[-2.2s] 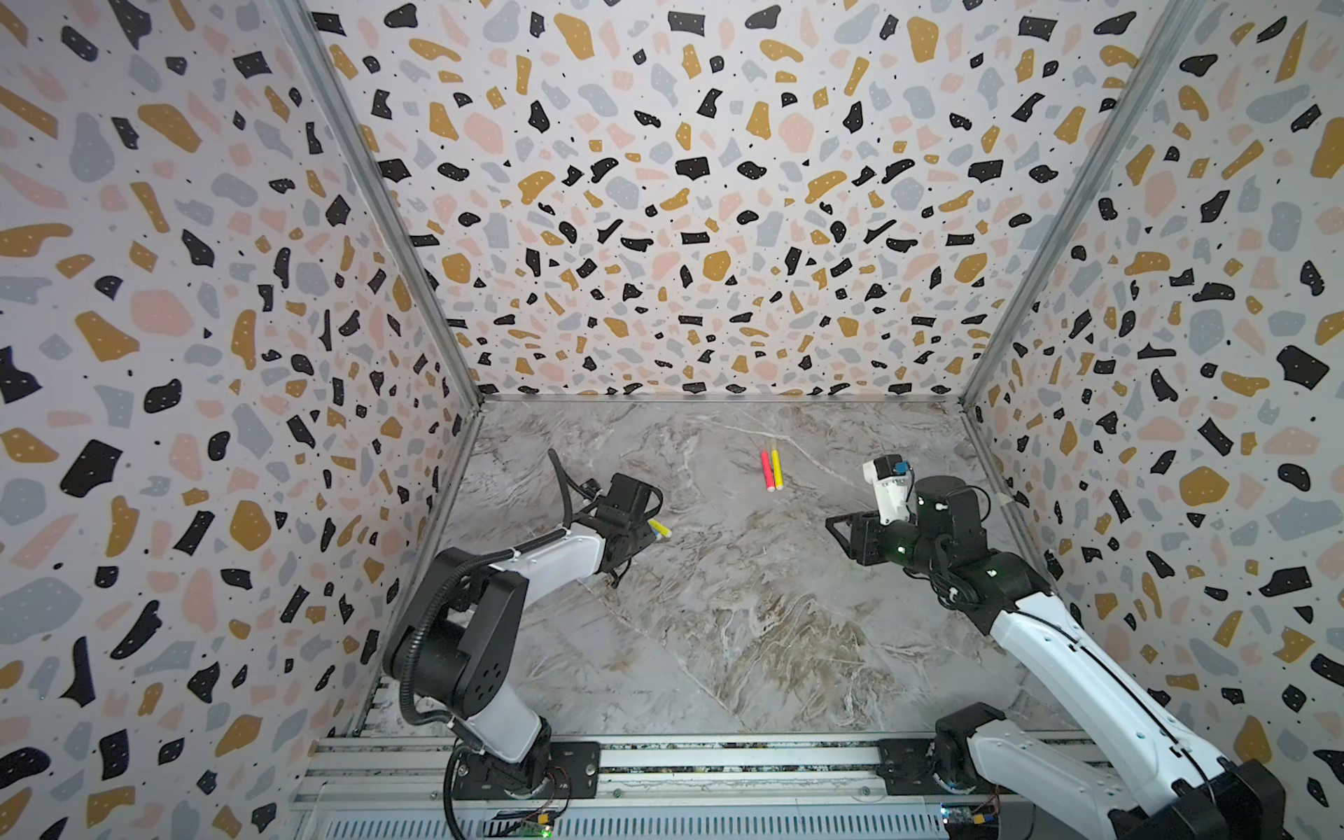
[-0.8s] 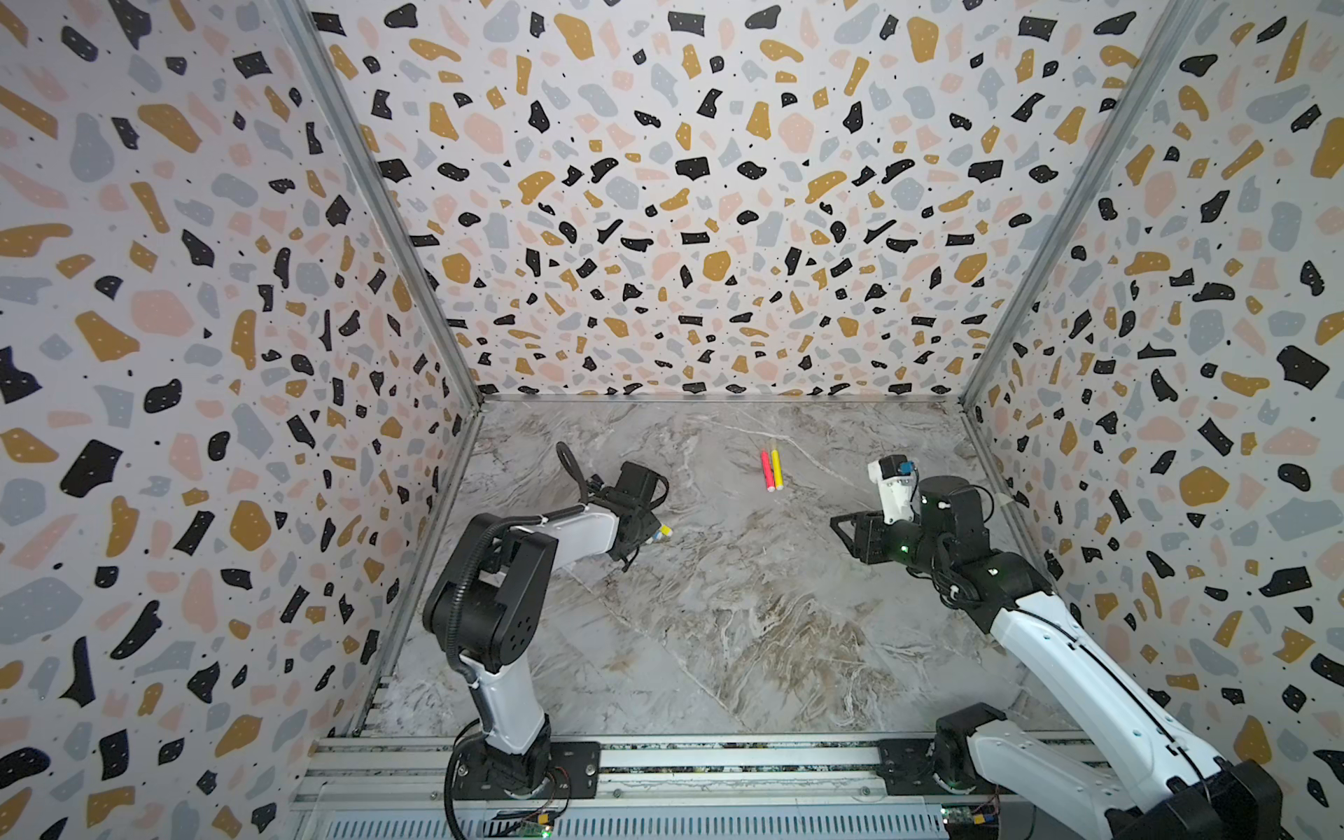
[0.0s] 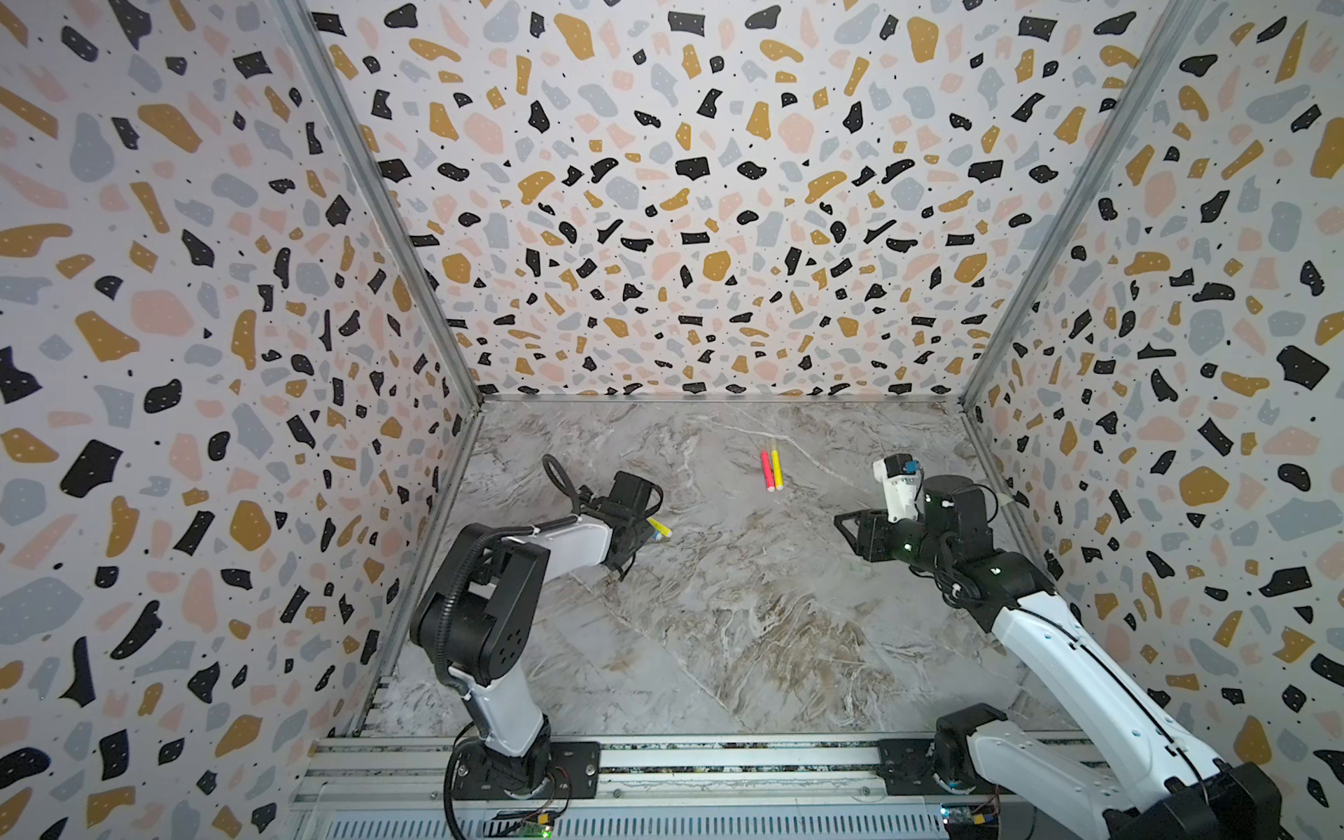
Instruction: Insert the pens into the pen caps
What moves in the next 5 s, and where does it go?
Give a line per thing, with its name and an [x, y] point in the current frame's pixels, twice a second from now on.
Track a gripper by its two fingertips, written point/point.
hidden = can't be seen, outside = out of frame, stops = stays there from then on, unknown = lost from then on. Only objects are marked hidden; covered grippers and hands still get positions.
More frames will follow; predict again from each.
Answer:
yellow highlighter pen: hidden hidden [662, 554] [705, 568] [733, 570] [746, 569] [749, 569] [750, 566] [749, 567] [741, 569] [726, 569]
robot's left gripper: [628, 539]/[632, 535] [633, 552]/[636, 549] [657, 570]/[661, 569] [706, 583]/[709, 583] [733, 584]/[735, 584] [742, 585]/[745, 586] [743, 588]/[751, 591] [746, 588]/[756, 591] [754, 587]/[756, 588] [753, 586]/[756, 587] [736, 580]/[739, 582]
robot's right gripper: [836, 519]/[854, 519] [835, 519]/[853, 519] [811, 528]/[825, 527] [770, 558]/[780, 558] [747, 563]/[756, 563] [739, 554]/[746, 554] [737, 555]/[739, 555] [739, 552]/[741, 552] [737, 555]/[739, 555] [742, 552]/[750, 551] [821, 535]/[836, 539]

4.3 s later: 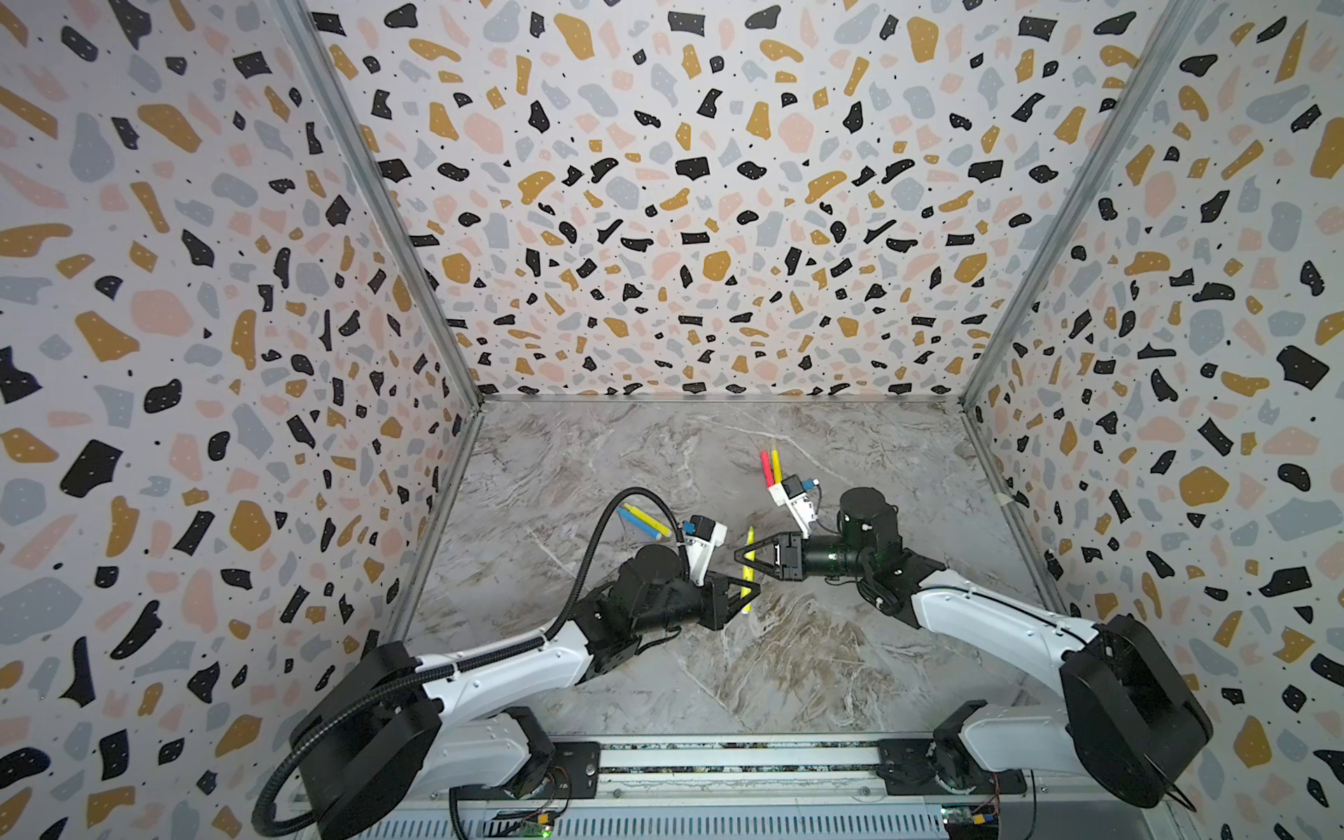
yellow highlighter pen: [748, 569] [732, 569] [716, 569] stops
robot's left gripper: [754, 587]/[757, 588] [744, 582]/[747, 584] [721, 586]/[724, 588] stops
robot's right gripper: [735, 555]/[740, 554] [792, 524]/[805, 526] [834, 556]/[850, 560] [832, 570]/[851, 573] [824, 561]/[843, 564] [788, 566]/[806, 566] [791, 573]/[809, 573] [787, 551]/[805, 551] [788, 559]/[807, 559] [793, 574]/[812, 574] [798, 581]/[816, 580]

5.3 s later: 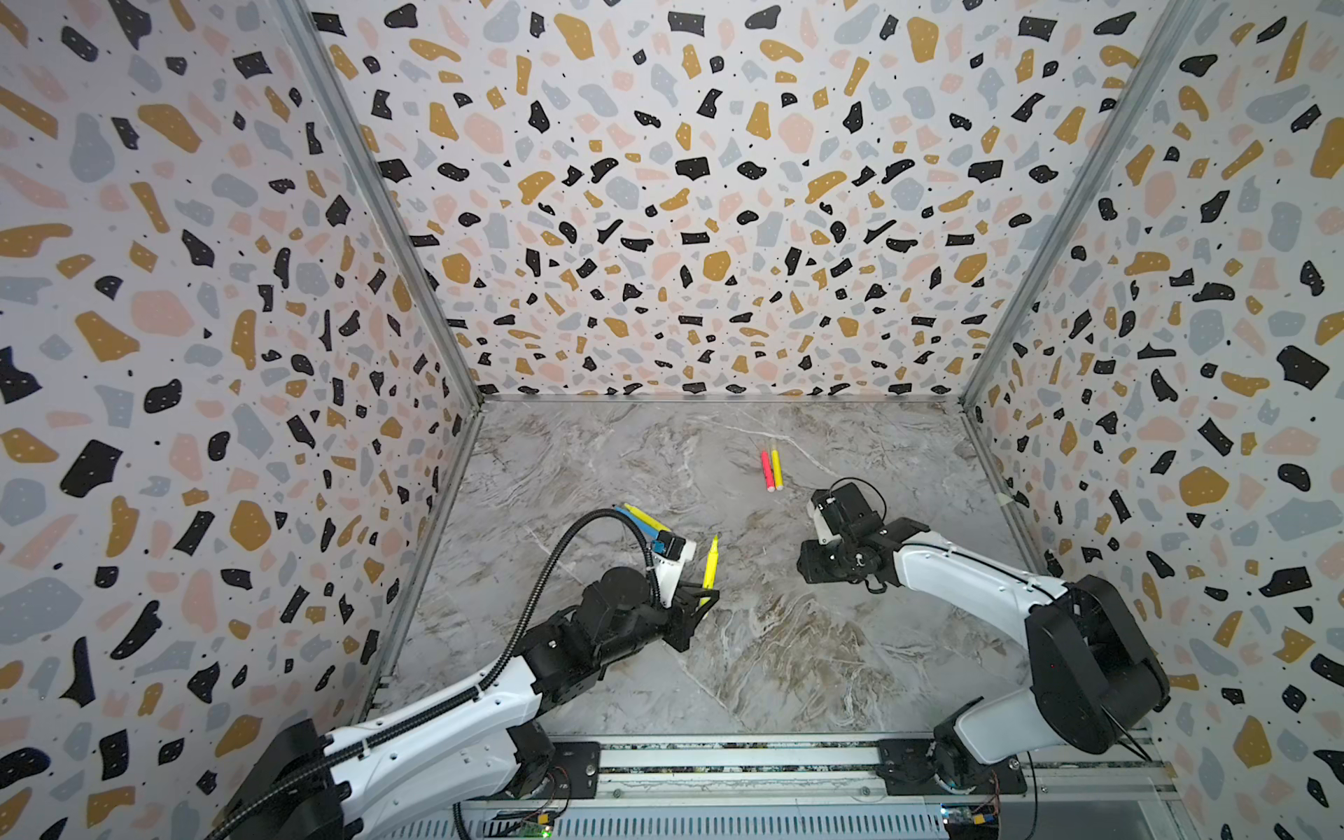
yellow highlighter pen: [710, 571] [710, 571] [710, 571] [710, 571] [710, 571] [711, 571] [725, 582] [758, 609] [766, 601] stops
clear pen cap: hidden [811, 575] [811, 575] [811, 575] [810, 575] [800, 559] [786, 531] [781, 521] [777, 527] [769, 533] [769, 544]
robot's left gripper: [714, 592]/[717, 595] [713, 592]/[717, 594] [713, 592]/[717, 594] [713, 592]/[717, 594] [713, 592]/[717, 594] [714, 591]/[717, 593] [723, 600]/[727, 602] [764, 624]/[767, 627] [775, 616]/[778, 619] stops
robot's right gripper: [799, 566]/[818, 565] [811, 565]/[829, 564] [813, 573]/[829, 572] [814, 573]/[826, 573] [817, 576]/[825, 576] [798, 569]/[804, 569] [787, 523]/[791, 523] [779, 512]/[781, 512] [775, 519]/[776, 518] [767, 526]/[768, 525] [767, 535]/[768, 534]

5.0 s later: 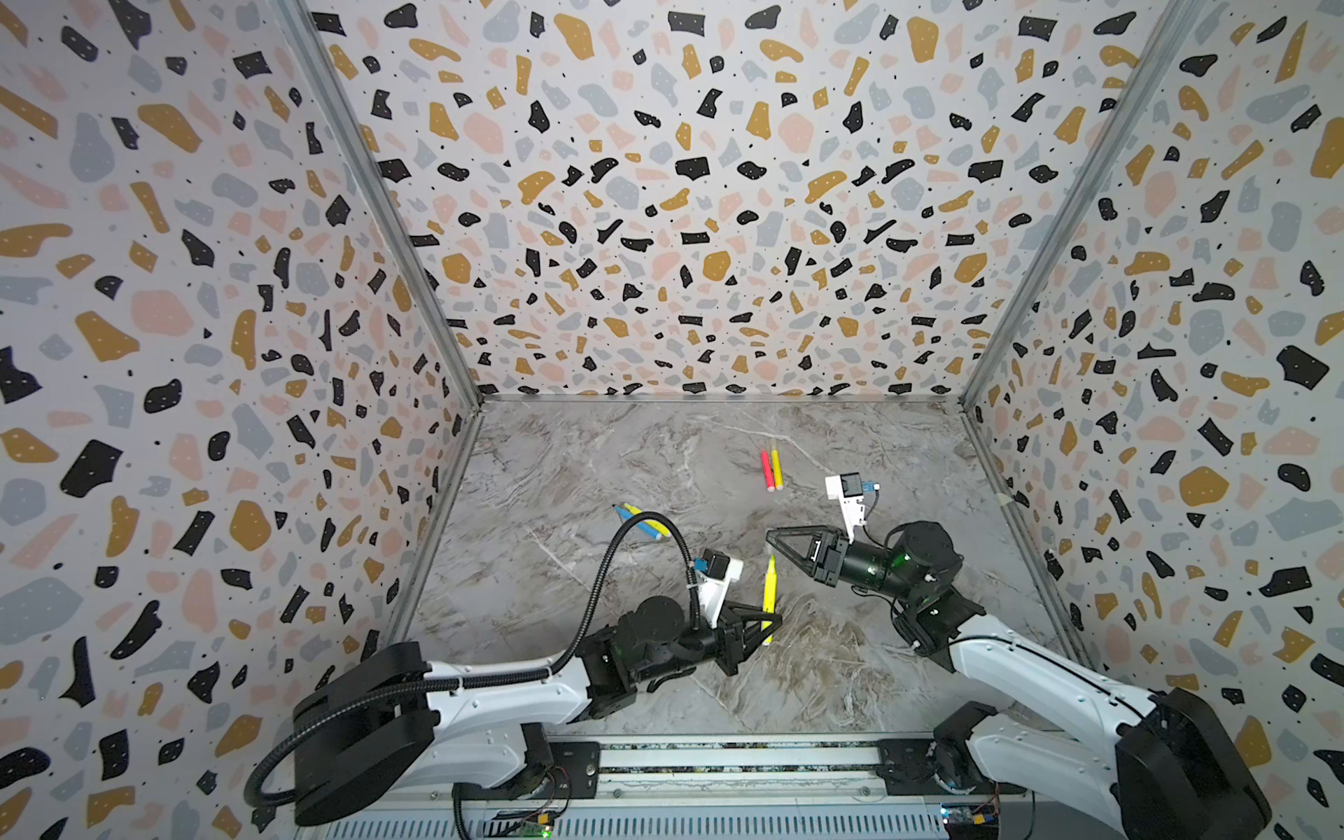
yellow highlighter pen: [769, 598] [769, 596] [769, 596] [769, 594] [762, 590] [760, 592] [760, 594] [758, 600] [754, 615] [750, 617] [741, 613]
clear pen cap: [769, 544] [769, 548] [769, 554] [769, 552] [764, 550] [762, 550] [762, 554] [761, 560] [758, 575] stops
robot's left gripper: [776, 614]/[779, 617] [776, 614]/[779, 616] [775, 613]/[778, 616] [777, 611]/[779, 614] [769, 607]/[772, 610] [766, 609]/[769, 612] [766, 610]/[769, 613] [764, 610]/[767, 613] [758, 626]/[761, 628] [755, 626]/[758, 629] [745, 622]/[747, 625]
robot's right gripper: [767, 535]/[768, 534] [768, 540]/[768, 538] [766, 553]/[767, 551] [764, 571]/[767, 563] [780, 547]/[786, 537] [756, 539]/[761, 528] [748, 544]/[753, 536] [745, 546]/[747, 543] [743, 568]/[746, 565] stops

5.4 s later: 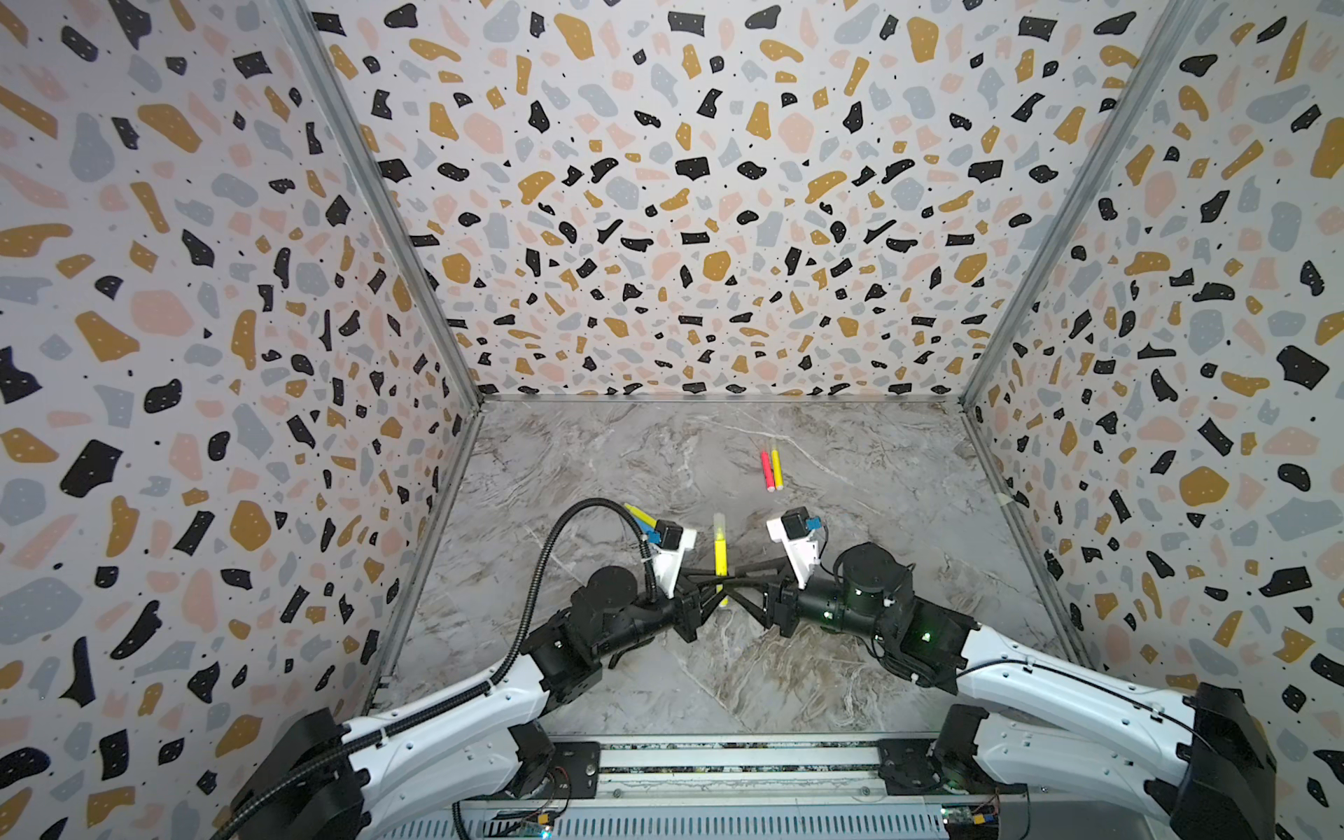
yellow highlighter pen: [720, 563] [714, 570] [721, 580] [730, 582] [731, 582] [731, 582] [735, 577] [748, 550] [742, 510] [735, 481] [747, 472]
clear pen cap: [718, 527] [711, 533] [718, 542] [728, 544] [730, 544] [731, 544] [735, 539] [750, 521] hidden hidden hidden
robot's left gripper: [731, 580]/[734, 583] [718, 583]/[721, 585] [731, 595]/[734, 597] [740, 596]/[743, 599] [741, 597]/[745, 599] [741, 597]/[744, 599] [738, 597]/[743, 601] [718, 588]/[729, 593] [702, 591]/[713, 595] [689, 590]/[700, 594] [680, 594]/[691, 597]
robot's right gripper: [725, 582]/[736, 571] [743, 571]/[754, 559] [728, 579]/[738, 569] [720, 584]/[729, 575] [723, 582]/[726, 578] [719, 587]/[724, 582] [721, 587]/[724, 583] [745, 551]/[750, 550] [743, 515]/[749, 514] [726, 473]/[732, 472] [741, 468]/[747, 467]

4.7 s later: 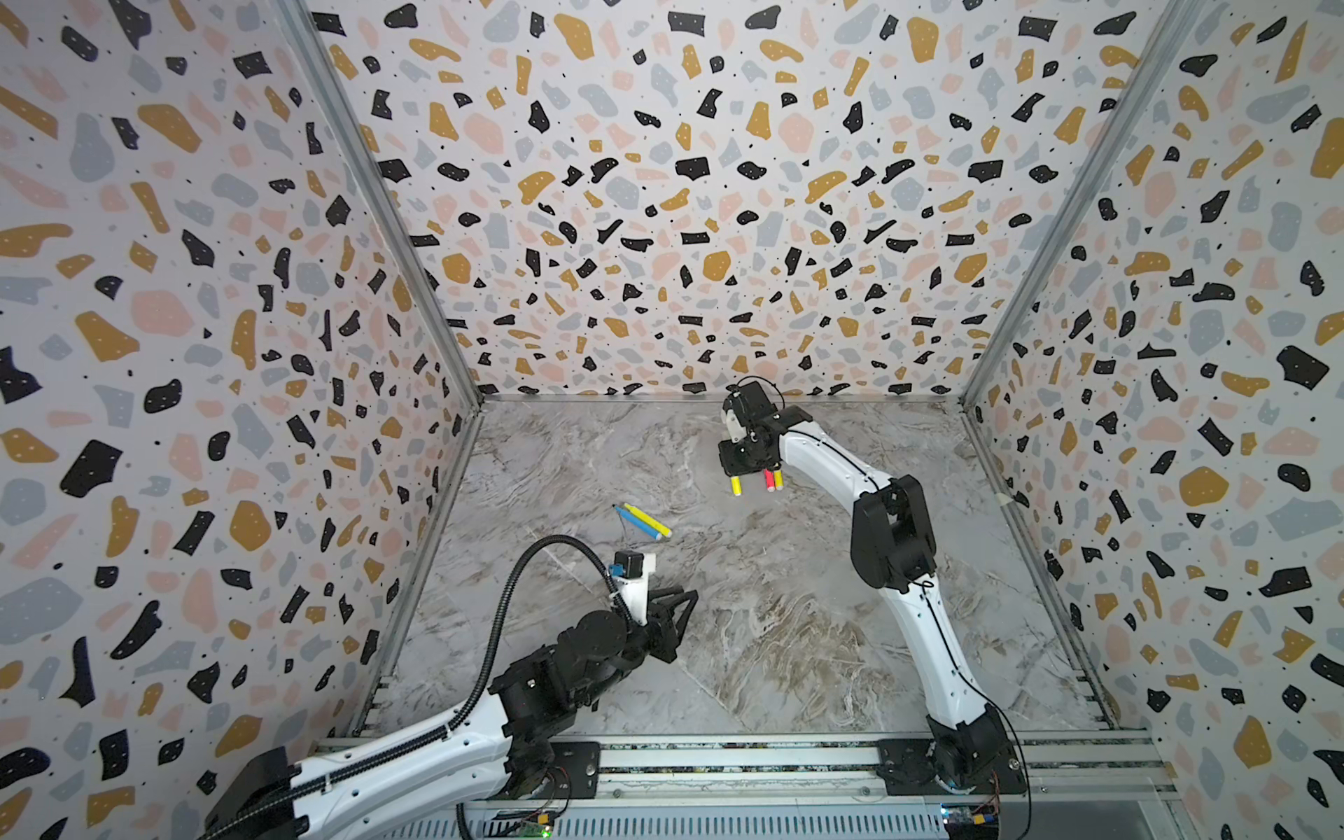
yellow highlighter pen: [733, 472] [756, 472] [754, 472] [756, 472] [758, 472] [767, 471] stops
robot's left gripper: [685, 591]/[697, 594] [679, 594]/[690, 598] [679, 596]/[691, 599] [679, 596]/[691, 599] [679, 595]/[691, 599] [679, 596]/[691, 599] [663, 589]/[687, 592] [631, 552]/[655, 544] [632, 538]/[649, 527] stops
robot's right gripper: [726, 466]/[732, 465] [748, 466]/[758, 464] [749, 465]/[763, 463] [724, 466]/[737, 464] [731, 474]/[746, 472] [745, 471]/[759, 469] [737, 466]/[753, 464] [750, 451]/[768, 448] [788, 520]/[806, 518] [808, 534]/[826, 533] [808, 533]/[826, 532]

